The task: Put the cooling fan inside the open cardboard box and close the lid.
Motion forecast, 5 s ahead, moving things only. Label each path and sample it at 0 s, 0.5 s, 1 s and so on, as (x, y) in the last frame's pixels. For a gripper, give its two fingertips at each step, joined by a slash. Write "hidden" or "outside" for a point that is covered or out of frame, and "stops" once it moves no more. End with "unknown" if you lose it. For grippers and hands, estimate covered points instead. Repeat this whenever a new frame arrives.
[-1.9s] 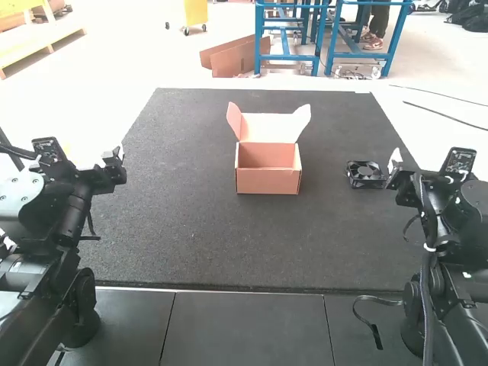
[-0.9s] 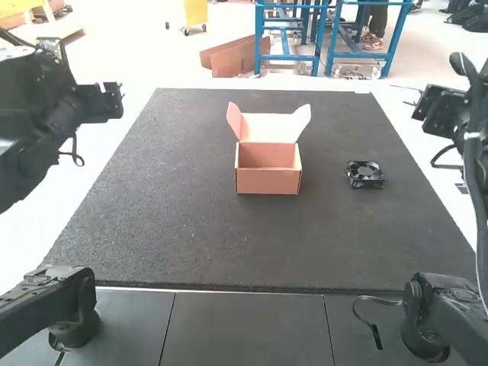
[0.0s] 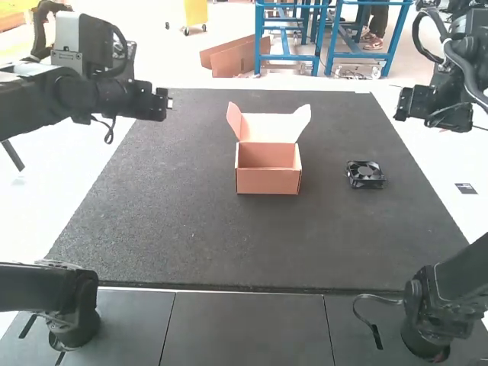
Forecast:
black cooling fan: (366, 175) (366, 175) (366, 175) (366, 175) (366, 175) (366, 175) (366, 175) (366, 175) (367, 174) (360, 170) (326, 147)
robot's left gripper: (131, 100)/(171, 104) (161, 113)/(199, 120) (172, 121)/(208, 128) (179, 121)/(215, 129) (180, 124)/(216, 132) (180, 124)/(216, 132) (180, 124)/(216, 132) (180, 125)/(216, 133) (180, 125)/(216, 133) (180, 125)/(216, 133) (181, 133)/(216, 142)
robot's right gripper: (399, 122)/(439, 128) (398, 145)/(435, 147) (390, 157)/(423, 159) (384, 161)/(415, 163) (376, 169)/(407, 171) (375, 173)/(405, 176) (377, 168)/(406, 170) (377, 175)/(407, 177) (383, 176)/(383, 176) (385, 165)/(385, 165) (364, 134)/(364, 134)

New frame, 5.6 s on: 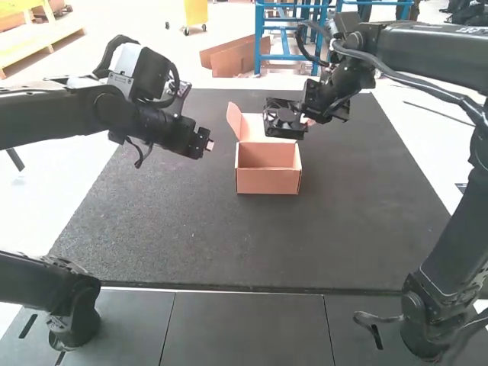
black cooling fan: (285, 119) (275, 130) (268, 144) (264, 157) (261, 167) stops
robot's left gripper: (174, 136)/(210, 145) (171, 127)/(208, 136) (172, 124)/(209, 133) (173, 121)/(210, 130) (170, 115)/(207, 123) (171, 130)/(206, 132) (170, 118)/(202, 119) (180, 112)/(211, 112) (185, 106)/(215, 106) (186, 108)/(216, 108) (196, 109)/(226, 109)
robot's right gripper: (303, 123)/(303, 123) (287, 132)/(287, 132) (284, 145)/(284, 145) (285, 157)/(285, 157) (266, 137)/(285, 142) (272, 110)/(298, 110) (301, 109)/(327, 107) (311, 106)/(336, 107) (306, 103)/(330, 106) (300, 104)/(322, 109) (298, 108)/(318, 113)

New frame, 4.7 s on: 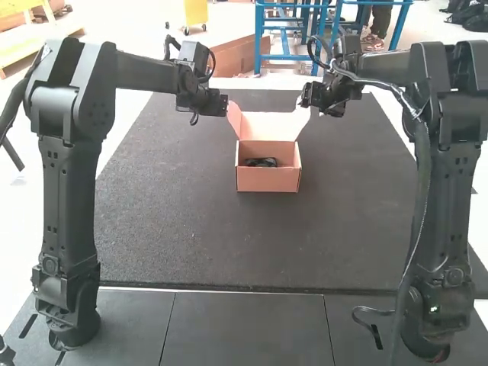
robot's left gripper: (192, 109)/(222, 109) (198, 109)/(227, 110) (199, 110)/(228, 110) (199, 110)/(228, 110) (199, 109)/(228, 109) (208, 103)/(237, 102) (207, 107)/(236, 106) (206, 113)/(236, 113) (209, 105)/(240, 105) (208, 119)/(239, 119) (208, 113)/(239, 113)
robot's right gripper: (299, 106)/(320, 111) (299, 107)/(318, 112) (303, 108)/(314, 110) (306, 108)/(310, 109) (306, 108)/(306, 108) (305, 109)/(305, 109) (300, 107)/(300, 107) (302, 110)/(302, 110) (302, 117)/(302, 117) (299, 123)/(299, 123) (302, 129)/(302, 129)

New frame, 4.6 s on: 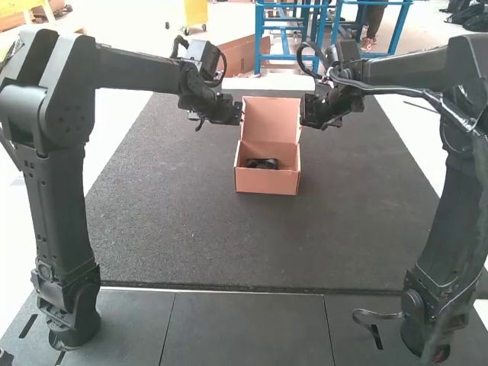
cardboard box with hinged lid: (268, 146) (268, 147) (268, 148) (268, 149) (267, 151) (266, 154) (266, 157) (266, 158) (266, 158) (266, 158) (266, 162)
robot's left gripper: (209, 120)/(239, 120) (207, 117)/(238, 117) (207, 122)/(238, 123) (207, 118)/(238, 118) (208, 123)/(239, 123) (202, 136)/(234, 136) (198, 142)/(230, 141) (194, 132)/(226, 132) (190, 89)/(225, 88) (236, 92)/(269, 94) (241, 118)/(272, 123)
robot's right gripper: (300, 125)/(300, 125) (302, 131)/(302, 131) (300, 136)/(300, 136) (303, 141)/(303, 141) (300, 143)/(300, 143) (294, 154)/(294, 154) (296, 165)/(296, 165) (282, 164)/(311, 162) (291, 139)/(320, 139) (304, 136)/(334, 137) (310, 133)/(339, 136)

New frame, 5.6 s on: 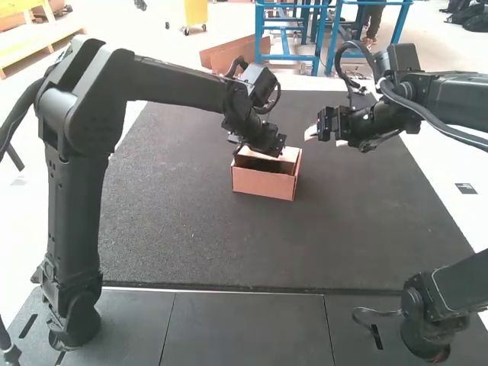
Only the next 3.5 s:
robot's left gripper: (247, 145)/(278, 152) (246, 159)/(277, 166) (233, 87)/(268, 87) (187, 60)/(224, 57) (129, 87)/(167, 83) (116, 114)/(156, 114) (110, 126)/(151, 129) (108, 144)/(150, 149)
robot's right gripper: (308, 137)/(337, 141) (310, 141)/(339, 145) (310, 128)/(340, 131) (330, 81)/(365, 81) (348, 106)/(387, 105) (359, 126)/(400, 124) (372, 145)/(416, 142) (370, 159)/(413, 156)

